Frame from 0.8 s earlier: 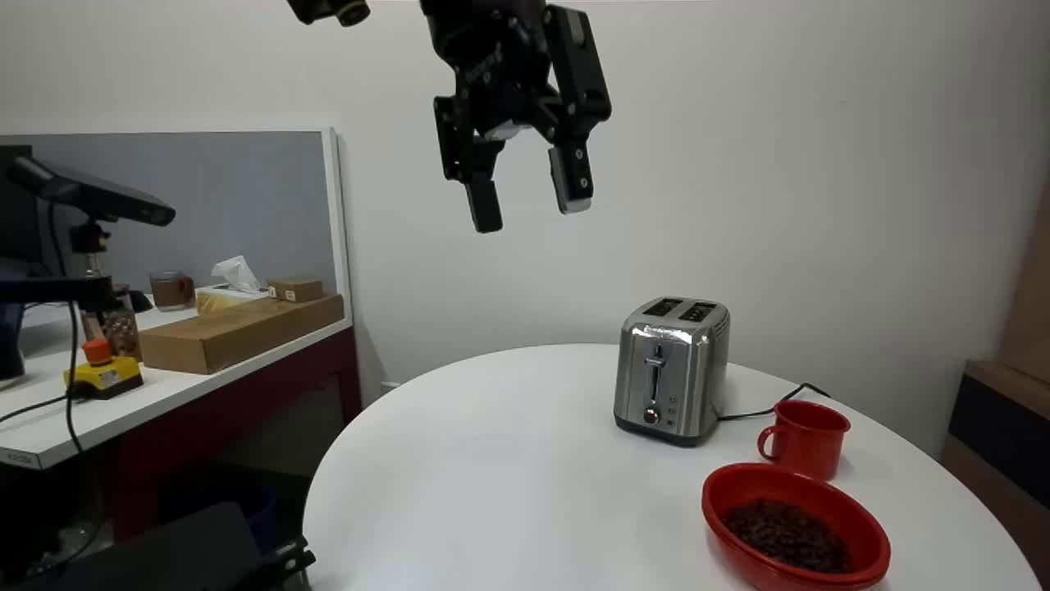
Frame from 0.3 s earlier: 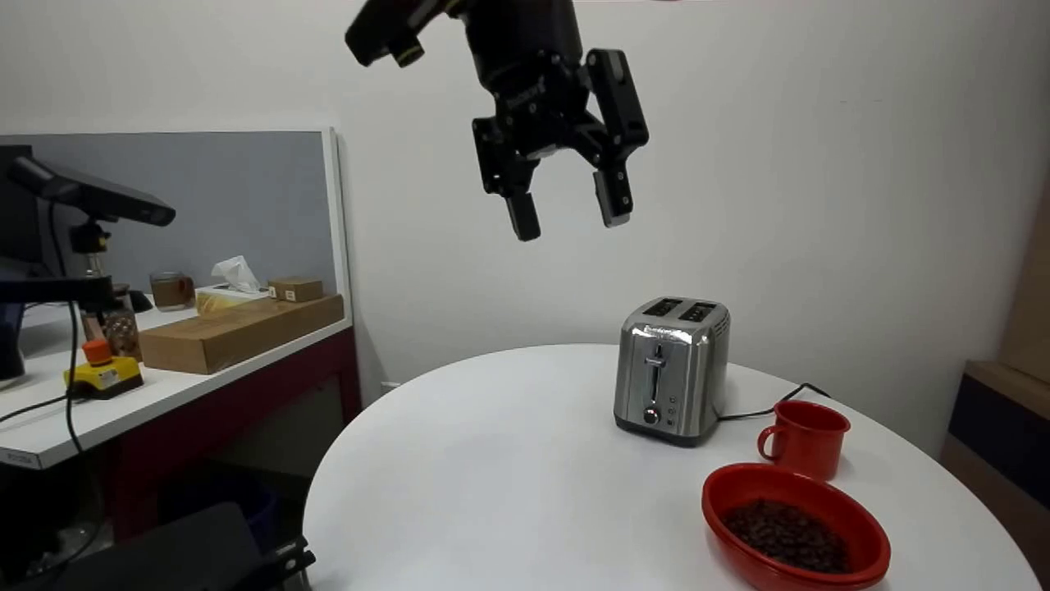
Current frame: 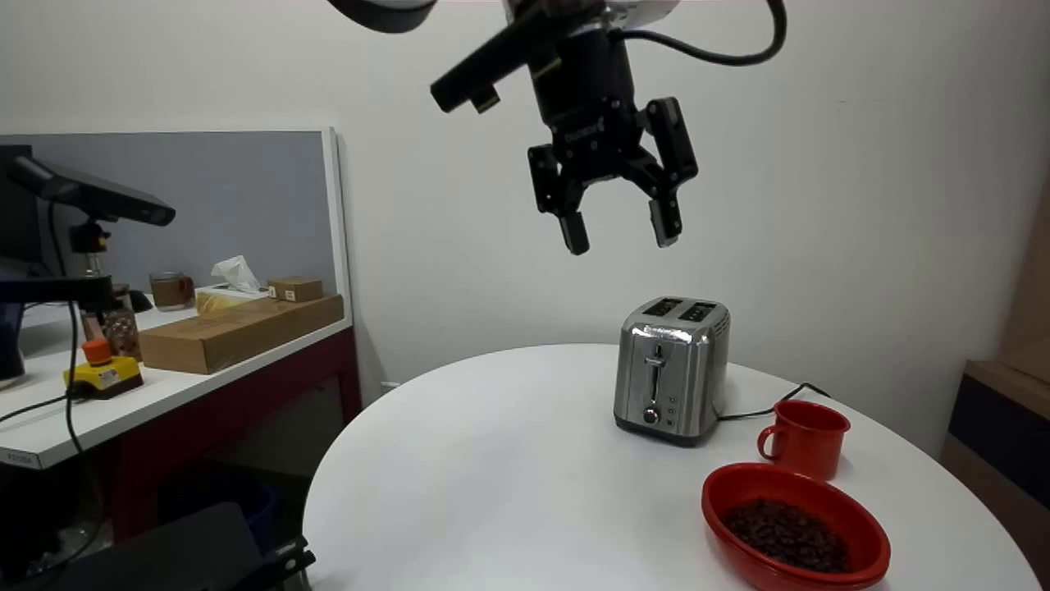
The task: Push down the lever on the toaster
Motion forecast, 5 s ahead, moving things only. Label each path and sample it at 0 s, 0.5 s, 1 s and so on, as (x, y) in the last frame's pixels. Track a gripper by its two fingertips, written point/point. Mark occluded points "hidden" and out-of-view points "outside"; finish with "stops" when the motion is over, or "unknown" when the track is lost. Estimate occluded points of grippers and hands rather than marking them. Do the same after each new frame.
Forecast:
toaster lever: (655, 361) (655, 361) (655, 361) (655, 361) (655, 362) (654, 373) (653, 391) stops
gripper: (667, 246)/(587, 255) (709, 292)/(657, 295) (683, 305)/(676, 306) (656, 336)/(655, 336) (654, 349)/(653, 349) (664, 368)/(663, 368) (659, 387)/(658, 387) (653, 394)/(652, 394) (679, 383)/(647, 381) (694, 315)/(627, 314) (601, 295)/(535, 285)

